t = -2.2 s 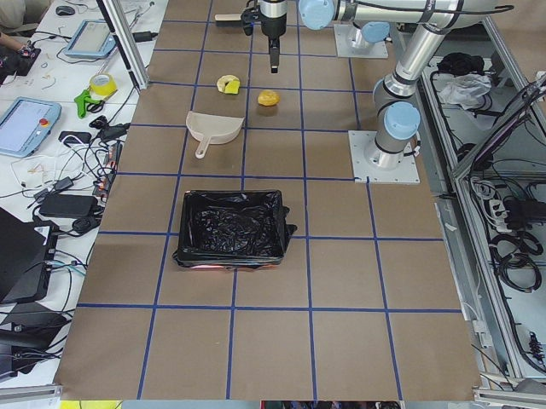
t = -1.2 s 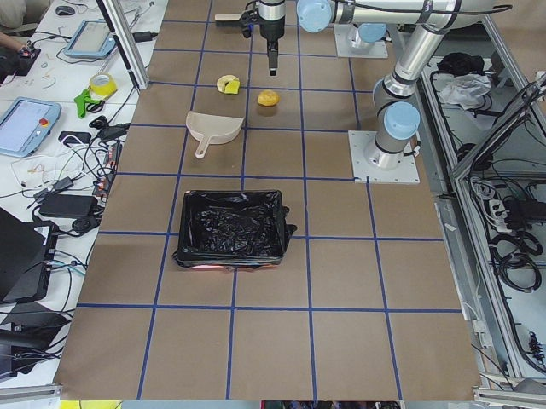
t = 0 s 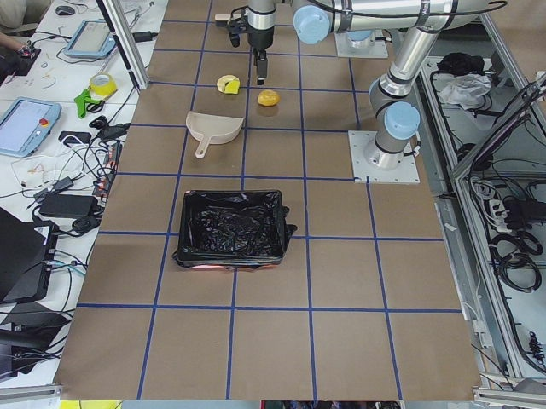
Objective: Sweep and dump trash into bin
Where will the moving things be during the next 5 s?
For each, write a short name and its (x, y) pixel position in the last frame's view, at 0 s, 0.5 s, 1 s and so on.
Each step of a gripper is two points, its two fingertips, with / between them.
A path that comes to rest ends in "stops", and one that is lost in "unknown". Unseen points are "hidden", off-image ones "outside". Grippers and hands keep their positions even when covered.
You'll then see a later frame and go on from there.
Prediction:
beige hand brush: (238, 18) (238, 18) (238, 18) (238, 16) (236, 13) (241, 32) (246, 55) (246, 74) (239, 89) (234, 98) (233, 103)
yellow sponge piece: (232, 87) (232, 87) (232, 87) hidden (232, 87) hidden hidden hidden hidden (223, 110) (221, 117)
pale curved peel: (226, 82) (226, 82) (226, 82) hidden (226, 82) hidden hidden hidden hidden (218, 105) hidden
robot's left gripper: (260, 85)/(257, 67) (258, 103)/(244, 88) (253, 111)/(232, 101) (240, 120)/(218, 113) (230, 131)/(208, 125) (219, 138)/(197, 133) (216, 146)/(195, 142) (213, 147)/(197, 143) (207, 144)/(199, 142) (206, 149)/(198, 147) (207, 151)/(199, 149)
robot's right gripper: (265, 16)/(262, 6) (263, 18)/(262, 9) (261, 17)/(260, 10) (260, 15)/(260, 12) (259, 10)/(259, 7) (262, 28)/(262, 24) (271, 55)/(272, 51) (269, 75)/(270, 71) (259, 89)/(259, 85) (255, 97)/(256, 94) (254, 104)/(255, 101)

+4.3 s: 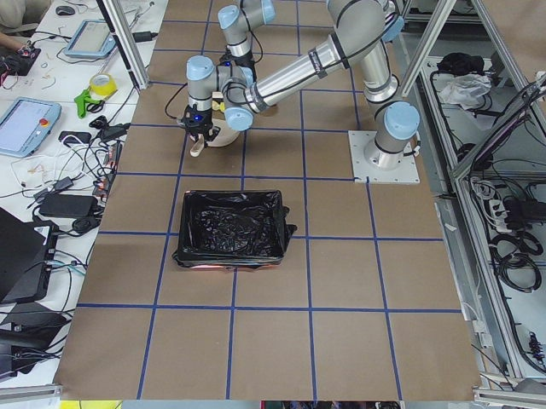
beige dustpan: (213, 131) (213, 132) (213, 132) (212, 131) (218, 131) (226, 130) (238, 127) (247, 126) (251, 126) (248, 126) (246, 126)
beige hand brush: (235, 96) (233, 101) (232, 105) (233, 93) (247, 78) (267, 62) (286, 61) (293, 68) (292, 77) (286, 84) (282, 88)
yellow sponge piece: (224, 107) (222, 114) (220, 121) (219, 121) (224, 123) (230, 126) (240, 123) (248, 123) (251, 125) (248, 126) (246, 126)
pale curved peel: (218, 105) hidden hidden hidden hidden (226, 124) (234, 121) hidden hidden hidden hidden
robot's left gripper: (206, 146)/(198, 144) (206, 150)/(199, 148) (207, 150)/(199, 148) (207, 149)/(199, 147) (207, 147)/(199, 145) (218, 148)/(210, 146) (234, 140)/(226, 139) (249, 141)/(242, 140) stops
robot's right gripper: (256, 95)/(256, 91) (255, 99)/(256, 96) (251, 106)/(252, 103) (248, 101)/(249, 98) (254, 69)/(255, 65) (288, 57)/(289, 53) (312, 62)/(313, 58) (320, 72)/(321, 68) (316, 81)/(318, 77) (309, 92)/(310, 88) (307, 95)/(308, 91)

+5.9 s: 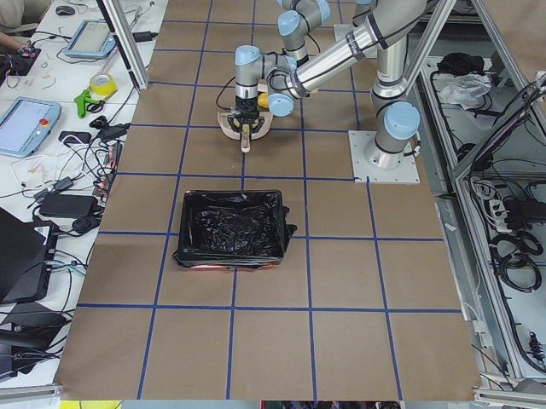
beige hand brush: (282, 88) (284, 92) (277, 97) (269, 102) (263, 101) (257, 97) (253, 90) (251, 80) (252, 74) (257, 77) (263, 81)
orange potato-shaped lump: (267, 101) (269, 101) hidden hidden hidden hidden hidden hidden (255, 95) stops
robot's right gripper: (308, 96)/(309, 92) (304, 101)/(306, 97) (296, 107)/(298, 103) (289, 112)/(291, 108) (288, 105)/(288, 102) (287, 99)/(287, 95) (286, 91)/(286, 86) (283, 74)/(282, 69) (282, 69)/(281, 64) (289, 72)/(289, 67) (292, 81)/(293, 76)

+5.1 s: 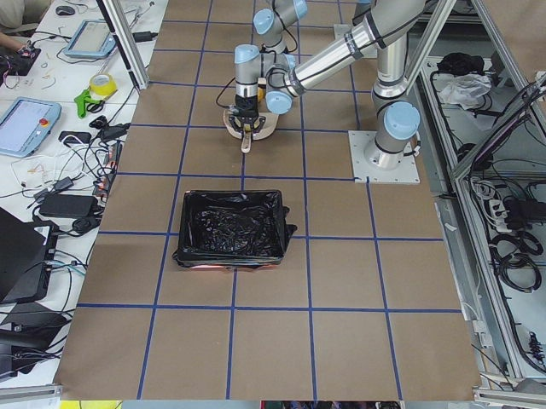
beige dustpan: (250, 125) (249, 125) (249, 125) (249, 125) (248, 124) (243, 112) (242, 120) (242, 135) (243, 150) (250, 178) (248, 203)
beige hand brush: (264, 82) (257, 93) (253, 95) (251, 83) (249, 71) (243, 41) (240, 29) (238, 23) (236, 17) stops
yellow sponge piece: (247, 127) (247, 127) (247, 128) (247, 127) (247, 127) (242, 117) hidden hidden hidden hidden hidden
pale curved peel: (241, 123) (241, 123) (240, 123) (240, 123) (240, 123) (236, 112) (237, 121) (240, 137) (243, 152) (245, 181) hidden
orange potato-shaped lump: (256, 95) (254, 105) (252, 112) (252, 113) (251, 114) (245, 104) (245, 111) (246, 122) (247, 134) (251, 162) (249, 186)
robot's left gripper: (251, 142)/(244, 141) (252, 142)/(244, 142) (251, 142)/(244, 142) (251, 142)/(244, 142) (251, 142)/(243, 141) (247, 132)/(239, 131) (239, 124)/(231, 124) (230, 132)/(221, 132) (234, 172)/(225, 170) (236, 208)/(226, 205) (230, 243)/(220, 239)
robot's right gripper: (292, 83)/(293, 79) (289, 98)/(290, 94) (285, 108)/(286, 104) (284, 104)/(285, 100) (282, 77)/(282, 73) (270, 40)/(271, 36) (261, 15)/(261, 12) (256, 6)/(256, 3) (258, 12)/(258, 10) (260, 15)/(260, 12) (259, 17)/(259, 10)

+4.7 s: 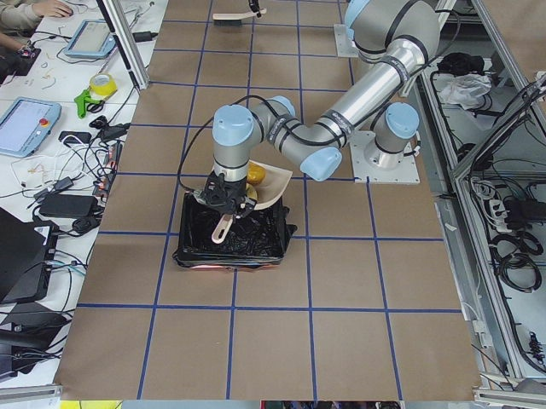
beige dustpan: (253, 189) (246, 210) (239, 231) (232, 239) (225, 234) (221, 224) (219, 210) (220, 181) (221, 151) (221, 127) (215, 126)
yellow sponge piece: hidden hidden (224, 239) (226, 228) (231, 208) hidden hidden hidden hidden (229, 205) (229, 205)
pale curved peel: (247, 193) hidden hidden hidden (229, 214) (225, 218) (219, 225) stops
orange potato-shaped lump: (253, 173) (247, 194) (241, 214) (244, 221) (256, 215) (260, 215) (258, 219) stops
robot's left gripper: (235, 222)/(225, 219) (227, 251)/(217, 246) (216, 264)/(206, 259) (195, 251)/(185, 245) (189, 237)/(180, 230) (188, 233)/(180, 227) (184, 210)/(176, 205) (190, 169)/(181, 164) (203, 154)/(193, 151) (209, 147)/(200, 145) (209, 146)/(201, 144)
robot's right gripper: (260, 16)/(260, 12) (259, 17)/(259, 9) (255, 5)/outside outside outside outside outside outside outside outside outside

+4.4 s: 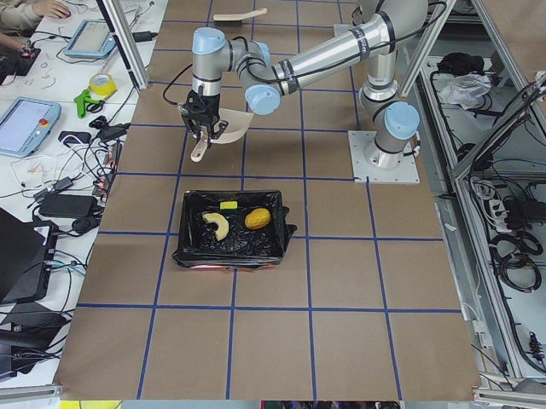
beige dustpan: (222, 127) (216, 126) (211, 126) (207, 126) (206, 127) (208, 130) (209, 132) stops
robot's left gripper: (209, 148)/(200, 145) (210, 145)/(201, 144) (209, 147)/(200, 146) (208, 146)/(200, 145) (206, 148)/(198, 147) (207, 149)/(199, 149) (208, 150)/(200, 149) (211, 148)/(199, 146) (212, 138)/(193, 134) (210, 119)/(192, 107) (221, 102)/(211, 85)

